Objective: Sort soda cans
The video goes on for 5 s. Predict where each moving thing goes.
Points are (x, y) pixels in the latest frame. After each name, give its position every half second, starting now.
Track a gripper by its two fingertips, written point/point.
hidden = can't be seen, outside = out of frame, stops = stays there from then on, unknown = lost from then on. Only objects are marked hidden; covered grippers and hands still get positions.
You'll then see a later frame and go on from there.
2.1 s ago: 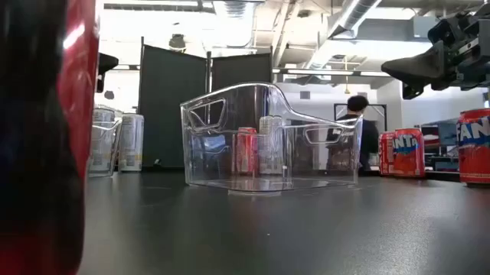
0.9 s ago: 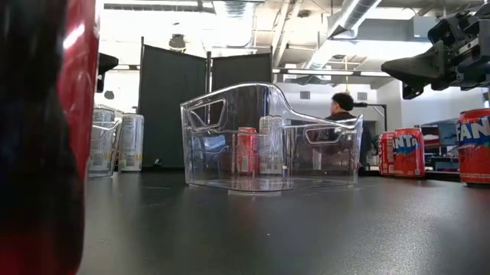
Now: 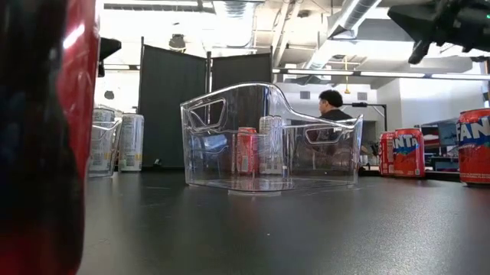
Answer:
left gripper: (122, 44)/(119, 47) (122, 44)/(119, 47) (122, 48)/(119, 50) (122, 52)/(119, 53) (122, 50)/(119, 52) (122, 50)/(119, 52) (122, 50)/(119, 52) (122, 50)/(119, 52) (122, 50)/(119, 52) (122, 52)/(119, 54) (122, 55)/(119, 56)
right gripper: (388, 11)/(390, 15) (358, 27)/(375, 34) (376, 59)/(397, 63) (393, 91)/(418, 92) (398, 108)/(427, 108) (401, 130)/(430, 126) (398, 138)/(428, 133) (392, 138)/(424, 135) (394, 139)/(423, 135) (391, 143)/(422, 138) (393, 144)/(421, 139)

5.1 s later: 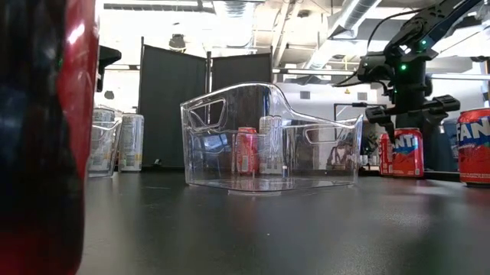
right gripper: (394, 144)/(420, 139) (394, 144)/(420, 139) (395, 144)/(420, 139) (395, 144)/(420, 139) (394, 143)/(420, 137) (392, 136)/(418, 131) (393, 136)/(419, 131) (394, 135)/(418, 130) stops

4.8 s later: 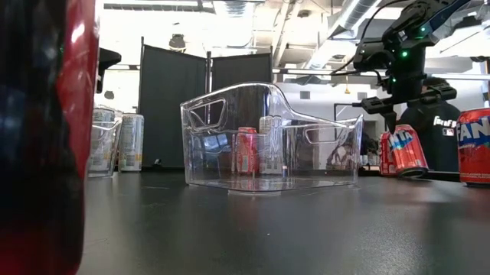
right gripper: (393, 134)/(415, 130) (393, 134)/(415, 130) (390, 133)/(414, 129) (392, 131)/(413, 128) (397, 129)/(408, 127) (402, 126)/(408, 125) (406, 122)/(409, 122) (405, 123)/(408, 123) (403, 125)/(407, 125) (400, 128)/(403, 128) (399, 127)/(403, 126)

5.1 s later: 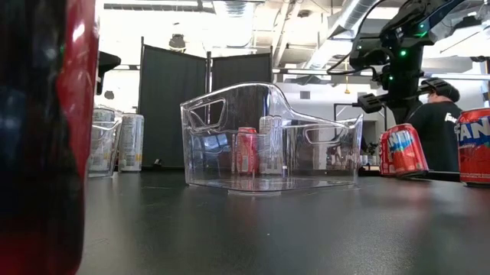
left gripper: (121, 60)/(119, 62) (121, 60)/(119, 62) (121, 60)/(119, 62) (121, 60)/(119, 62) (121, 56)/(118, 58) (119, 37)/(118, 39) (118, 18)/(117, 21) (115, 3)/(113, 5) (118, 10)/(116, 12) (121, 21)/(120, 24) (124, 38)/(122, 40)
right gripper: (399, 127)/(403, 126) (403, 125)/(406, 124) (402, 117)/(405, 116) (385, 83)/(389, 83) (382, 45)/(386, 47) (409, 48)/(413, 48) (436, 51)/(440, 50) (433, 40)/(437, 39) (415, 24)/(420, 23) outside outside

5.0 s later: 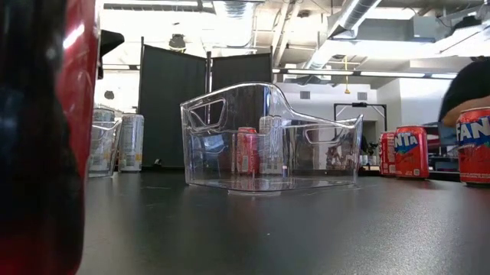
left gripper: (124, 37)/(122, 40) (126, 45)/(120, 38) (127, 53)/(120, 44) stops

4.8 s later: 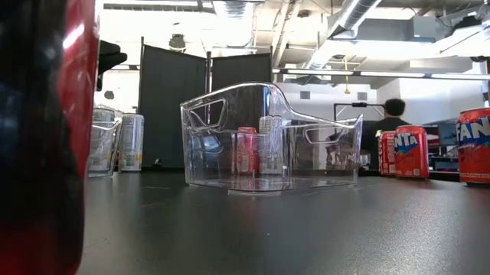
tall silver can with yellow band: hidden hidden (481, 134) (397, 70) (309, 13) (244, 6) (238, 17) (232, 20) (224, 48) (215, 68) (210, 89)
right gripper: outside outside outside outside outside outside outside (226, 2)/(237, 7) (216, 35)/(228, 39) (207, 57)/(220, 60) (202, 76)/(216, 79)

